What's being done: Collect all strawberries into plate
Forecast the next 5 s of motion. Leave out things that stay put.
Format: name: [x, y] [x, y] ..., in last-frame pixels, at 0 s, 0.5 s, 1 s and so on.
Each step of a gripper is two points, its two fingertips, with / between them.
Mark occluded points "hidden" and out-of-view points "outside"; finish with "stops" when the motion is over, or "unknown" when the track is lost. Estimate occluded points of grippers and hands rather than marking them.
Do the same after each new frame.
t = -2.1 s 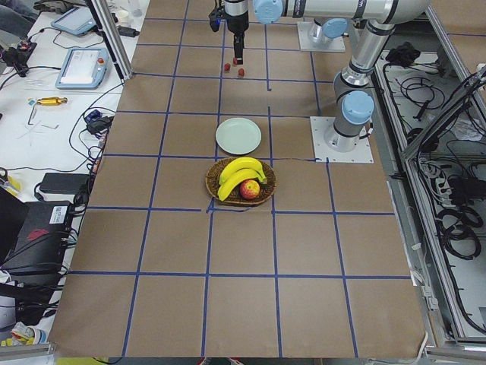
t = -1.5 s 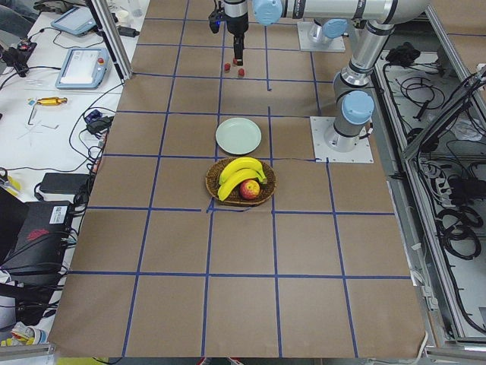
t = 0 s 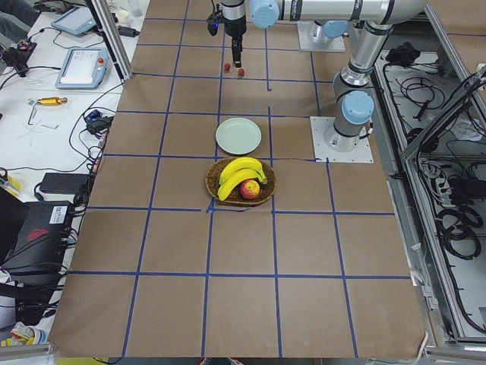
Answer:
robot's left gripper: [239, 68]/[240, 54] [239, 69]/[240, 54] [239, 70]/[240, 55] [240, 70]/[240, 56] [240, 71]/[241, 56] [241, 72]/[242, 58] [242, 73]/[242, 58] [241, 73]/[242, 58] [241, 72]/[241, 57] [239, 72]/[240, 57] [235, 79]/[235, 64]
robot's right gripper: [235, 1]/outside [237, 10]/outside [237, 26]/[235, 15] [238, 45]/[233, 36] [237, 56]/[231, 47] [239, 62]/[234, 54] [240, 63]/[236, 57] [239, 62]/[237, 59] [233, 49]/[231, 46] [229, 47]/[227, 44] [232, 64]/[230, 60]

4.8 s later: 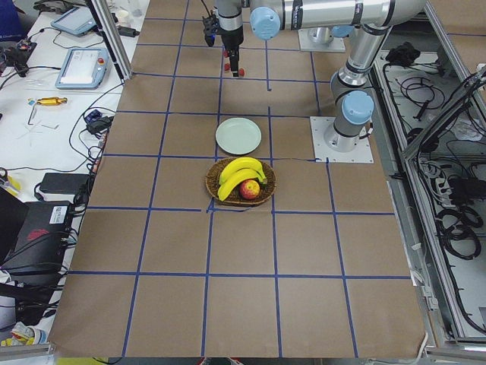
red strawberry: [226, 54] [230, 68] [234, 82] [234, 85] stops
robot's right gripper: [231, 58]/[229, 54] [236, 74]/[234, 71] [238, 84]/[236, 81] [240, 86]/[237, 82] [241, 81]/[234, 72] [231, 57]/[226, 46] [226, 57]/[225, 46] [226, 64]/[227, 53] [228, 67]/[228, 55] [230, 69]/[229, 57] [230, 70]/[230, 60]

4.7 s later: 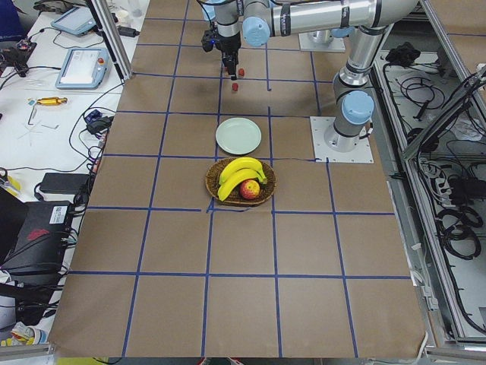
robot's left gripper: [234, 80]/[236, 66] [235, 81]/[236, 66] [235, 81]/[237, 66] [235, 79]/[237, 65] [233, 85]/[234, 70] [227, 97]/[228, 82] stops
robot's right gripper: [230, 69]/[230, 58] [230, 71]/[230, 61] [229, 69]/[229, 65] [222, 62]/[222, 58] [220, 63]/[220, 59] [227, 75]/[226, 71] [235, 89]/[233, 85] [238, 96]/[236, 93] [240, 100]/[236, 92] [237, 84]/[233, 74] [229, 60]/[227, 49]

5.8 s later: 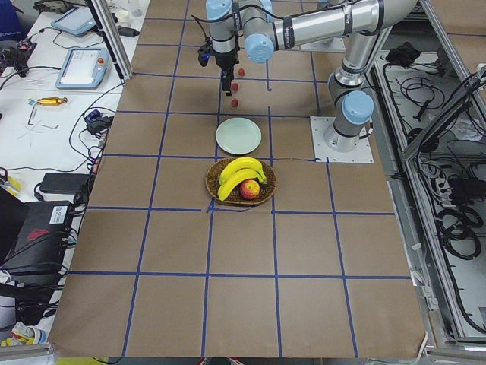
red strawberry: [241, 72] [241, 72] [241, 72] [241, 72] [241, 72] hidden hidden hidden hidden hidden [230, 98]
robot's right gripper: [238, 64]/[239, 51] [239, 69]/[243, 57] [243, 73]/[247, 62] [242, 76]/[246, 65] [243, 75]/[245, 70] [238, 71]/[239, 67] [228, 68]/[229, 65] [231, 84]/[231, 81] [235, 93]/[235, 90] [238, 96]/[238, 91] [236, 91]/[237, 84]

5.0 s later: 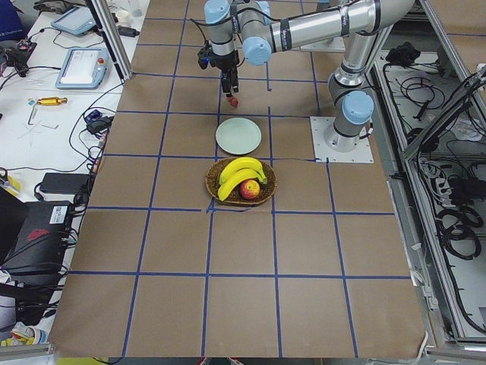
robot's left gripper: [230, 98]/[231, 82] [230, 97]/[230, 82] [228, 92]/[226, 77] [229, 90]/[225, 77] [227, 94]/[230, 79] [228, 98]/[238, 84] [233, 103]/[245, 90] [232, 105]/[245, 93] [231, 107]/[242, 96] [233, 108]/[237, 105] [228, 102]/[233, 99]
robot's right gripper: [237, 92]/[237, 86] [234, 68]/[234, 58] [233, 35]/[233, 25] [236, 20]/[235, 9] [240, 11]/[239, 0] stops

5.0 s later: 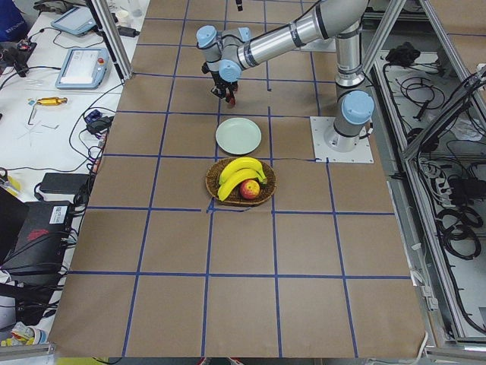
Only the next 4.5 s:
red strawberry: [229, 97] [231, 113] [232, 130] [234, 139] [235, 147] stops
robot's left gripper: [228, 103]/[233, 99] [229, 112]/[233, 108] [234, 134]/[239, 130] [233, 140]/[242, 131] [222, 128]/[235, 114] [218, 112]/[228, 97] [219, 99]/[227, 83] [223, 101]/[231, 86] [226, 104]/[234, 90] [229, 105]/[235, 96]

